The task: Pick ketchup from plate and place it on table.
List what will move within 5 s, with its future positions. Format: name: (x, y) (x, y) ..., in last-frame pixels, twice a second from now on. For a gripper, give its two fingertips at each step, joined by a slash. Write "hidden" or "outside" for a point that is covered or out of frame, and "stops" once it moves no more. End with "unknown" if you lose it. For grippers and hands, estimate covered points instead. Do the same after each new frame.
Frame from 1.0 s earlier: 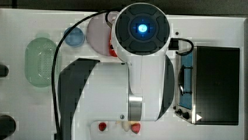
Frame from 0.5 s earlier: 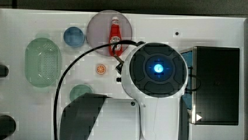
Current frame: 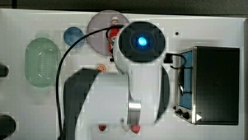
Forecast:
red ketchup bottle: (115, 38) hidden hidden hidden hidden hidden hidden hidden hidden (128, 38) (132, 54)
gripper: (138, 76)/(120, 59) (128, 67)/(111, 55) (129, 55)/(112, 49) (128, 39)/(110, 36) (124, 41)/(108, 39) (123, 42)/(108, 41) (121, 39)/(110, 38) (119, 37)/(109, 36) (121, 34)/(108, 32) (134, 29)/(118, 25) (145, 64)/(131, 60)

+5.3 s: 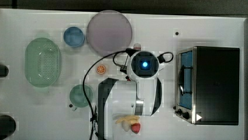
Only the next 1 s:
red ketchup bottle: (134, 67) (131, 79) (130, 80)
gripper: (143, 77)/(130, 73) (138, 86)/(126, 82) (139, 85)/(123, 81)

